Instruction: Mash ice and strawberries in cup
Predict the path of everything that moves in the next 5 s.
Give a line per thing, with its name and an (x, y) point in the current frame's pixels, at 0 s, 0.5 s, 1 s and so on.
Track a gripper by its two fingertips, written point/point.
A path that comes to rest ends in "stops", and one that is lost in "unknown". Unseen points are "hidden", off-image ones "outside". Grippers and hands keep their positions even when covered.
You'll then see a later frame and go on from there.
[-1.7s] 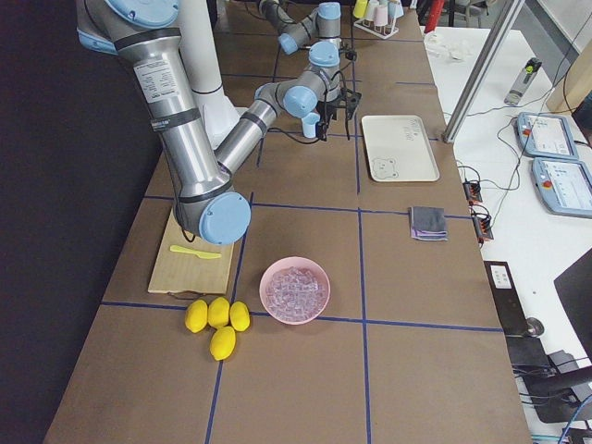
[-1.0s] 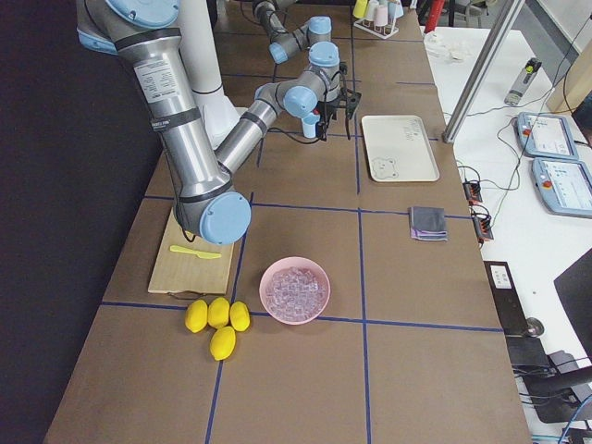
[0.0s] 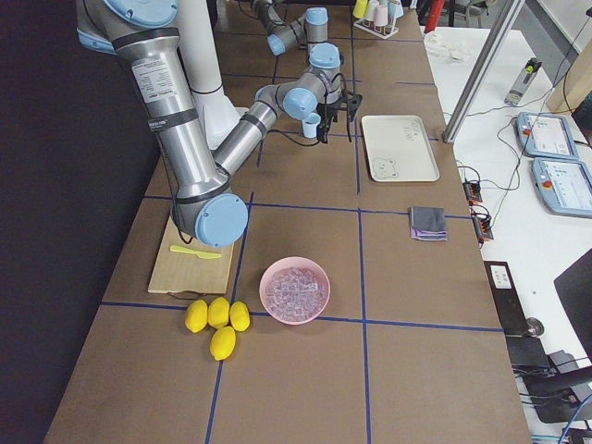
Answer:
robot's left gripper: (315, 99)/(320, 105) (321, 69)/(322, 76) (329, 41)/(326, 51) (331, 34)/(329, 44) (330, 35)/(329, 45) (329, 39)/(328, 48) (329, 40)/(329, 48) (329, 41)/(329, 49) (328, 44)/(328, 50) stops
robot's right gripper: (334, 121)/(325, 141) (336, 137)/(329, 158) (336, 153)/(330, 174) (334, 156)/(329, 178) (334, 156)/(328, 178) (334, 156)/(328, 178) (334, 156)/(328, 178) (334, 157)/(328, 179) (334, 157)/(328, 178) (334, 155)/(328, 177) (332, 151)/(327, 174)

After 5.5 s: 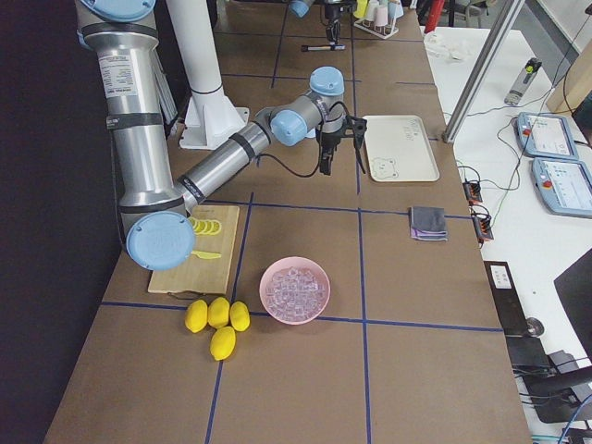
metal muddler rod with black tip: (323, 47) (319, 63) hidden hidden hidden hidden hidden hidden hidden hidden hidden
robot's left gripper: (334, 49)/(331, 50) (330, 62)/(326, 62) (326, 69)/(320, 70) (327, 75)/(321, 76) (327, 84)/(322, 86) (325, 86)/(319, 88) (320, 91)/(314, 93) (320, 96)/(314, 98) (319, 92)/(313, 94) (323, 77)/(318, 79) (337, 71)/(332, 75)

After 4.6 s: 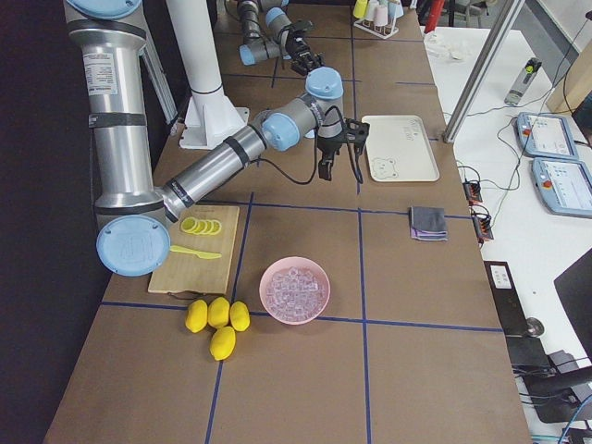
metal muddler rod with black tip: hidden hidden hidden (336, 48) (327, 38) (320, 35) (319, 34) (319, 36) stops
robot's left gripper: (327, 72)/(321, 75) (341, 72)/(337, 76) (355, 65)/(352, 69) (348, 47)/(346, 50) (334, 36)/(333, 39) (327, 35)/(327, 38) (327, 34)/(326, 37) (327, 34)/(327, 38) (327, 34)/(326, 38) (327, 31)/(326, 39) (334, 19)/(332, 26)
robot's right gripper: (336, 155)/(328, 178) (336, 156)/(328, 180) (336, 159)/(328, 182) (338, 168)/(332, 192) (340, 185)/(337, 210) (338, 194)/(337, 220) (337, 194)/(336, 220) (337, 194)/(336, 220) (337, 193)/(336, 219) (337, 192)/(337, 217) (336, 196)/(336, 223)

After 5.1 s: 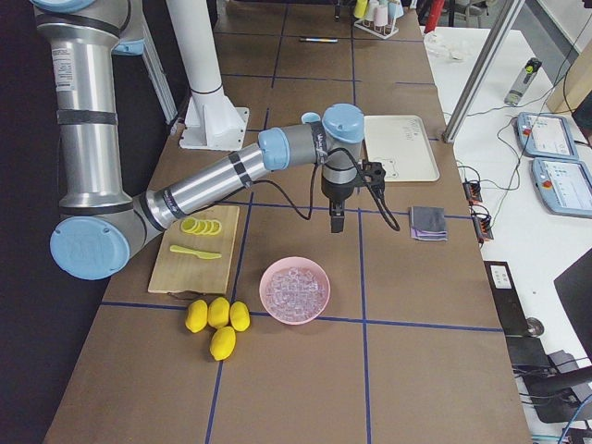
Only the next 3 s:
robot's left gripper: (335, 16)/(333, 23) outside outside outside outside outside outside
robot's right gripper: (335, 199)/(336, 226) (333, 244)/(337, 274) (327, 270)/(331, 302) stops

